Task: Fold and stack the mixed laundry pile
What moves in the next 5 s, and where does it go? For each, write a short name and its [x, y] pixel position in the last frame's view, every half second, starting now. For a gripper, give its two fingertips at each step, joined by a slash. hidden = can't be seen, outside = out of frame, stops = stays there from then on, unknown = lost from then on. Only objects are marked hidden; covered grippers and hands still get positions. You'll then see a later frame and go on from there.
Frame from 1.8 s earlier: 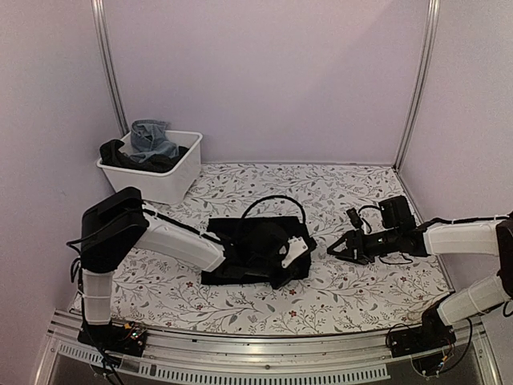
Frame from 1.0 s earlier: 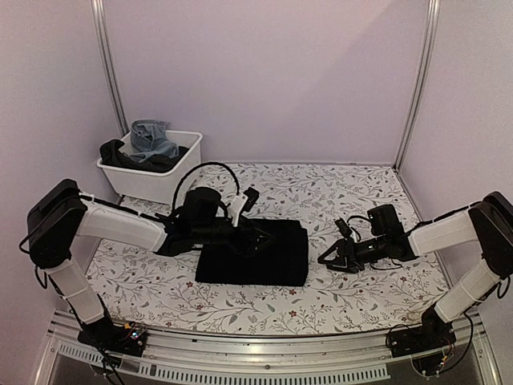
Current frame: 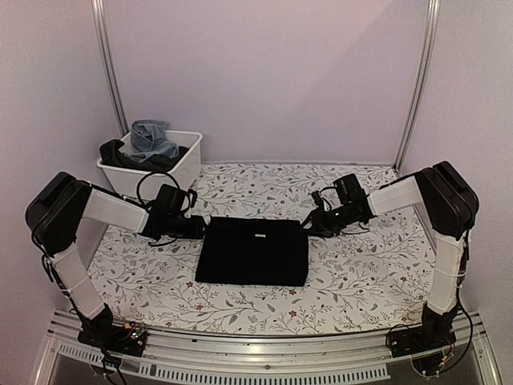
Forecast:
black folded shirt: [253, 252] [253, 252] [253, 251] [253, 250] [253, 247] [253, 243] [253, 244] [253, 243] [255, 233] [262, 206] [265, 199]
left gripper: [207, 223]/[206, 233] [209, 218]/[208, 227] [210, 214]/[209, 221] [210, 216]/[210, 221] [208, 214]/[208, 218] [214, 215]/[214, 220] [230, 228]/[229, 235] [242, 239]/[240, 247] [241, 231]/[240, 236] [243, 198]/[242, 202] [240, 189]/[239, 193]
right gripper: [301, 225]/[305, 233] [302, 223]/[305, 229] [302, 220]/[305, 225] [302, 218]/[305, 223] [302, 213]/[305, 218] [294, 218]/[297, 223] [281, 238]/[283, 244] [271, 254]/[271, 259] [276, 238]/[277, 242] [286, 201]/[287, 206] [295, 195]/[296, 200]

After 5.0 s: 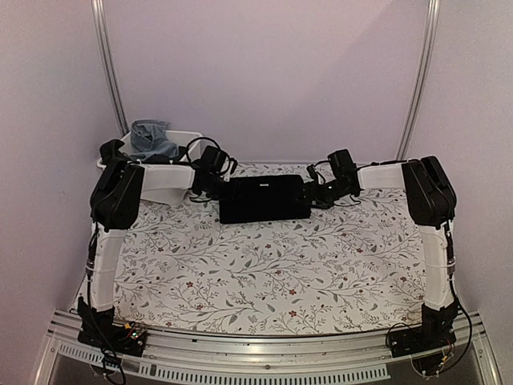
black folded shirt: [265, 199] [267, 194] [270, 188] [271, 185] stops
blue denim skirt: [152, 144] [152, 144] [152, 144] [152, 144] [152, 144] [152, 144] [152, 144] [153, 145] [149, 140] [167, 106] [236, 97]
left gripper: [240, 189]/[239, 193] [242, 190]/[241, 195] [245, 191]/[244, 197] [245, 180]/[244, 186] [244, 159]/[243, 167] [207, 142]/[206, 150] [163, 128]/[163, 136] [161, 138]/[160, 144] [156, 113]/[156, 117] [167, 45]/[169, 48] [197, 14]/[198, 17]
right gripper: [295, 195]/[296, 200] [295, 191]/[296, 196] [294, 187]/[296, 192] [298, 177]/[299, 183] [303, 163]/[304, 168] [315, 153]/[316, 158] [326, 146]/[327, 149] [326, 154]/[327, 157] [328, 155]/[329, 158] [330, 155]/[331, 158] [333, 156]/[334, 159]

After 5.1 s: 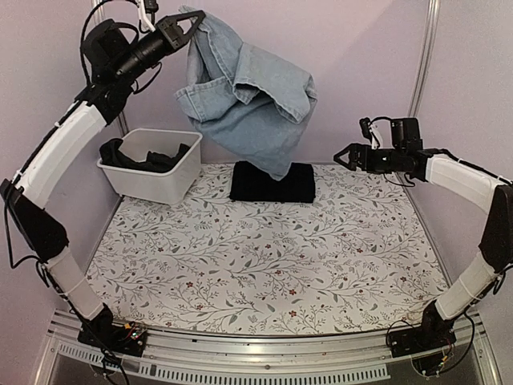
blue denim skirt: [248, 98] [220, 245] [213, 248] [211, 252] [239, 237] [244, 256] [239, 265] [258, 250] [285, 231] [308, 213] [304, 202]
left gripper: [203, 13]/[204, 16] [192, 200]/[192, 203] [182, 198]/[179, 208] [237, 247]/[232, 254] [272, 218]/[269, 223] [242, 264]/[237, 270] [219, 264]/[217, 268] [223, 258]/[222, 262] [232, 254]/[230, 258] [242, 250]/[240, 254] [252, 244]/[252, 248]
right gripper: [333, 156]/[334, 160] [337, 186]/[338, 189] [322, 205]/[322, 208] [321, 205]/[322, 209] [328, 202]/[328, 205] [317, 226]/[318, 230] [292, 261]/[292, 265] [297, 238]/[298, 241] [317, 194]/[318, 198] [334, 154]/[335, 158] [336, 136]/[337, 139]

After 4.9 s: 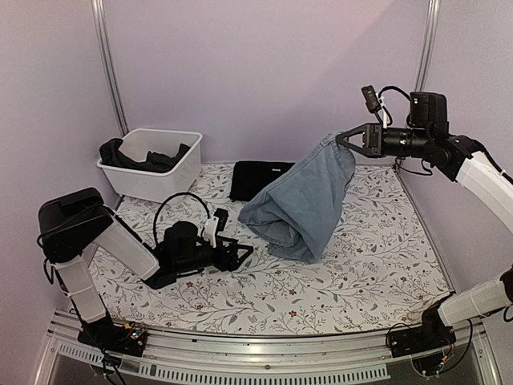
blue denim skirt: [304, 203] [305, 197] [311, 199] [312, 200] [308, 202] [295, 172] [277, 148] [271, 178] [282, 255] stops
left gripper: [253, 248]/[252, 252] [244, 215]/[256, 222] [256, 216]/[263, 221] [264, 223]/[267, 226] [253, 206]/[253, 209] [205, 137]/[205, 140] [195, 105]/[195, 108] [192, 148]/[192, 151] [201, 221]/[201, 225] [230, 218]/[229, 222] [244, 226]/[243, 231]
right gripper: [336, 137]/[337, 140] [337, 127]/[337, 130] [337, 125]/[337, 128] [337, 122]/[338, 126] [341, 124]/[341, 127] [379, 118]/[379, 121] [361, 102]/[362, 105] [358, 153]/[359, 156] [360, 211]/[360, 214] [347, 229]/[348, 233] [338, 241]/[340, 245]

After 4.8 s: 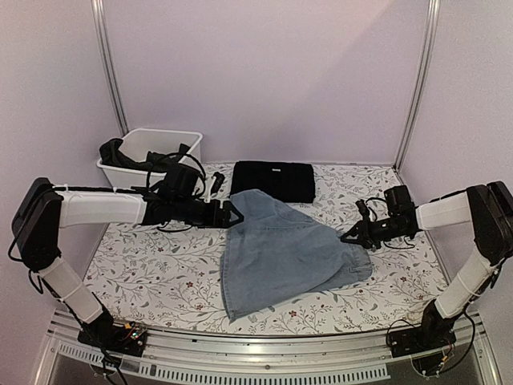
blue denim skirt: [282, 255] [280, 259] [278, 263] [276, 268] [275, 272] [273, 271] [272, 267] [289, 250] [339, 223] [316, 226] [285, 227]
left gripper: [243, 217]/[243, 221] [245, 241]/[244, 247] [247, 265]/[244, 272] [250, 289]/[245, 298] [252, 314]/[246, 324] [258, 322]/[251, 333] [249, 318]/[244, 327] [229, 281]/[226, 288] [234, 222]/[244, 233] [237, 233]/[263, 255] [242, 246]/[271, 268]
right gripper: [340, 237]/[341, 241] [336, 246]/[337, 251] [331, 255]/[333, 260] [327, 264]/[328, 269] [322, 273]/[324, 278] [321, 270]/[323, 274] [322, 257]/[323, 260] [331, 214]/[332, 218] [332, 152]/[333, 156] [302, 147]/[302, 152] [293, 130]/[294, 134]

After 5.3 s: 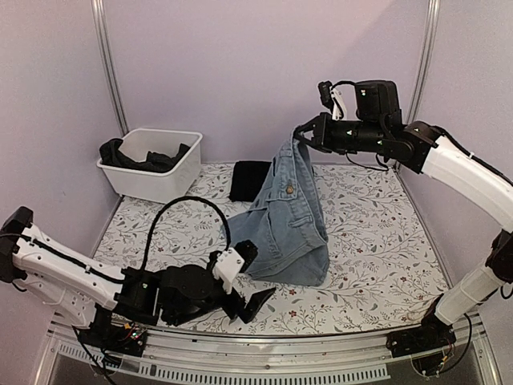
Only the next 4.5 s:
blue denim skirt: [285, 227] [284, 208] [278, 197] [270, 200] [283, 205] [266, 197] [275, 170] [261, 160] [279, 230] [284, 248]
left gripper: [247, 270]/[276, 289] [264, 245]/[293, 269] [270, 229]/[293, 253] [268, 220]/[282, 241] [242, 190]/[246, 195] [212, 127]/[211, 133] [234, 118]/[234, 121] [228, 141]/[229, 146] [227, 237]/[235, 251] [223, 240]/[227, 248]
right gripper: [294, 132]/[295, 136] [286, 113]/[287, 117] [277, 104]/[278, 108] [275, 109]/[276, 113] [313, 109]/[314, 113] [343, 107]/[344, 111] [338, 110]/[339, 114] [335, 140]/[337, 144] [355, 226]/[369, 239] [332, 252]/[338, 259]

